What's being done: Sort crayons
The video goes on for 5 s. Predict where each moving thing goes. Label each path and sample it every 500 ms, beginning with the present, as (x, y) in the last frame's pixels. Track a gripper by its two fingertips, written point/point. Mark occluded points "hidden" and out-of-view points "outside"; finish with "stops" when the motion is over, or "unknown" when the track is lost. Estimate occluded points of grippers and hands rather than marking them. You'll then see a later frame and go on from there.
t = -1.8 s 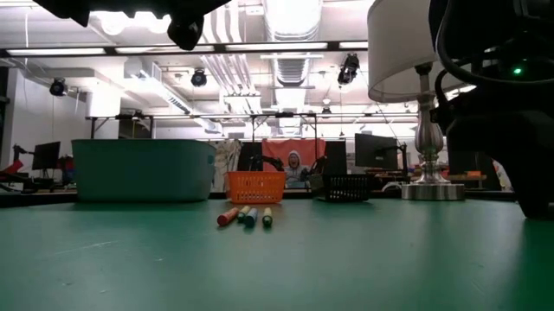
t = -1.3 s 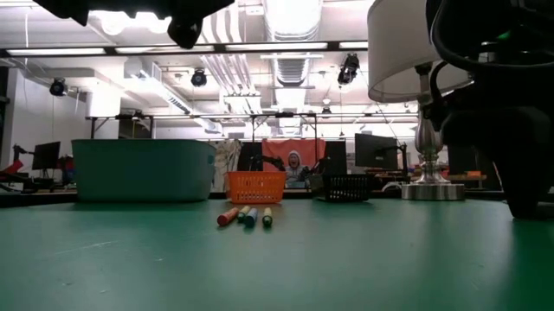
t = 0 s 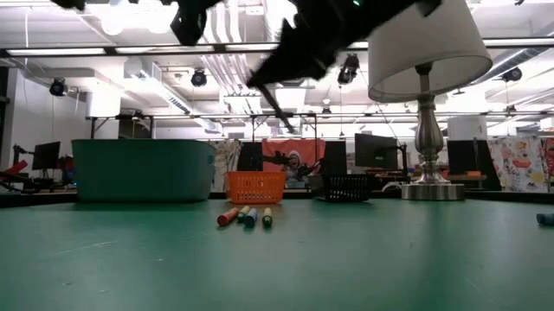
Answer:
gray marker pen: (276, 107) (203, 75) (133, 43) (54, 23) hidden hidden hidden hidden hidden hidden hidden
robot's right gripper: (253, 89)/(253, 89) (190, 36)/(190, 37) (135, 3)/(136, 5) outside outside outside outside outside outside outside (205, 99)/(207, 104)

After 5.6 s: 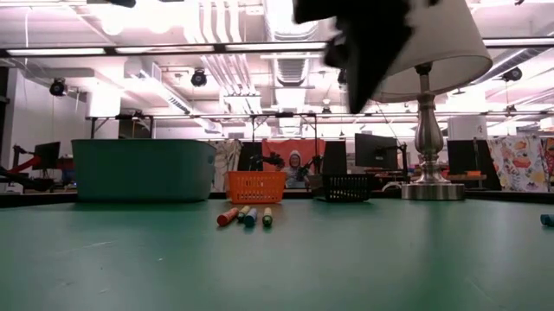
blue crayon: (550, 220) (550, 220) (550, 220) (550, 220) (545, 218) (492, 191) (346, 128) (337, 132) (311, 129) (274, 120) hidden
robot's left gripper: (134, 3)/(132, 1) outside (211, 40)/(213, 41) (216, 65)/(218, 69) (218, 75)/(220, 79) (209, 83)/(211, 87) (199, 68)/(200, 68) (199, 60)/(201, 60) (203, 47)/(204, 47) (206, 38)/(208, 38) (209, 36)/(211, 37)
robot's right gripper: (354, 112)/(351, 115) (479, 128)/(474, 129) outside/(543, 159) outside outside (479, 173)/(479, 174) (337, 121)/(337, 121) (327, 122)/(328, 122) (323, 127)/(324, 127) (261, 133)/(261, 133) (243, 140)/(249, 141)

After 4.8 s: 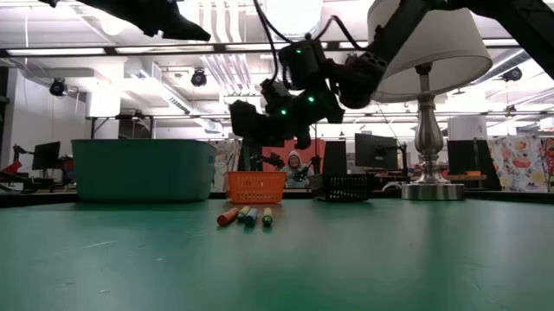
robot's left gripper: (207, 37)/(209, 37) (212, 43)/(214, 42) (232, 72)/(233, 66) (235, 105)/(240, 94) (215, 145)/(223, 138) (206, 165)/(216, 161) (224, 154)/(239, 149) (226, 152)/(248, 144) (212, 179)/(232, 172) (214, 202)/(234, 199) (213, 216)/(233, 215)
robot's right gripper: (245, 143)/(248, 143) (245, 129)/(253, 129) (277, 109)/(280, 110) (292, 111)/(293, 111) (342, 162)/(341, 161) (370, 181)/(369, 179) (352, 167)/(350, 165) (371, 176)/(368, 173) (381, 182)/(377, 180) (379, 182)/(375, 179) (377, 180)/(373, 178)

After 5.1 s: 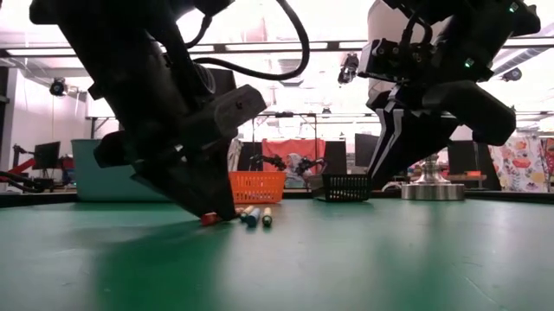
red crayon: (222, 215) (209, 215) (193, 207) (184, 152) (189, 89) (147, 108) hidden hidden hidden hidden hidden
robot's left gripper: (206, 219)/(226, 219) (174, 227)/(184, 229) (168, 224)/(168, 224) (171, 158)/(171, 158) (184, 85)/(184, 85) (141, 99)/(141, 99) (127, 126)/(127, 127) (133, 127)/(135, 129) (184, 104)/(187, 105) (202, 91)/(205, 91) (185, 62)/(187, 61)
robot's right gripper: (376, 180)/(373, 178) (368, 174)/(364, 172) (362, 170)/(359, 168) (361, 170)/(358, 168) (354, 165)/(351, 163) (295, 128)/(295, 127) (288, 127)/(289, 126) (288, 128)/(290, 127) (288, 128)/(290, 128) (297, 123)/(298, 123) (270, 148)/(266, 145)

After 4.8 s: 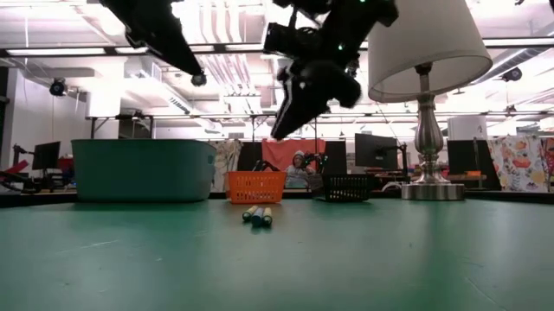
green crayon: (249, 213) (249, 213) (249, 213) (249, 213) (249, 213) (233, 213) (228, 213) stops
green crayon: (267, 217) (267, 217) (267, 217) (267, 217) (267, 217) (321, 217) (407, 216) (468, 215) (513, 215) (536, 213) (539, 213)
robot's left gripper: (197, 75)/(200, 74) (173, 61)/(175, 61) (179, 48)/(182, 47) (188, 50)/(191, 48) (190, 46)/(194, 44) (191, 45)/(195, 43) (191, 45)/(195, 43) (199, 63)/(202, 59) (206, 75)/(209, 73) (219, 65)/(221, 65) (223, 67)/(224, 69)
robot's right gripper: (276, 136)/(275, 135) (251, 162)/(246, 158) (279, 174)/(263, 165) (287, 178)/(267, 170) (265, 200)/(243, 189) (261, 220)/(240, 210) (251, 219)/(240, 213) (251, 147)/(250, 146) (398, 159)/(398, 159) (526, 200)/(532, 198) (509, 228)/(529, 224)

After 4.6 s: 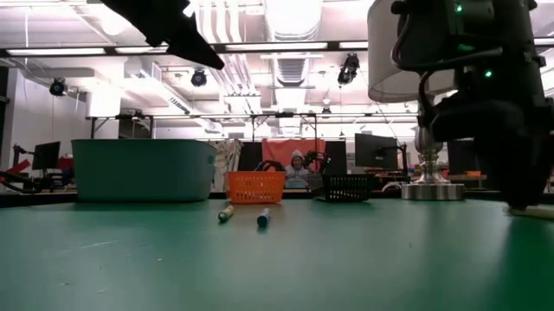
green crayon: (540, 213) (539, 213) (538, 214) (507, 203) (358, 147) (329, 153) (327, 166) hidden hidden hidden hidden
robot's left gripper: (220, 65)/(222, 65) (223, 68)/(225, 70) (223, 68)/(225, 70) (223, 69)/(225, 70) (225, 66)/(228, 66) (224, 65)/(227, 65) (225, 72)/(226, 70) (225, 126)/(218, 127) (243, 160)/(226, 168) (243, 199)/(223, 206) (230, 214)/(223, 216)
robot's right gripper: (529, 209)/(539, 205) (510, 227)/(528, 224) (506, 223)/(516, 221) (496, 216)/(496, 216) (336, 131)/(336, 131) (317, 138)/(317, 138) (316, 151)/(322, 149) (311, 121)/(316, 118) (321, 103)/(325, 101) (336, 107)/(341, 105) (337, 107)/(340, 106)

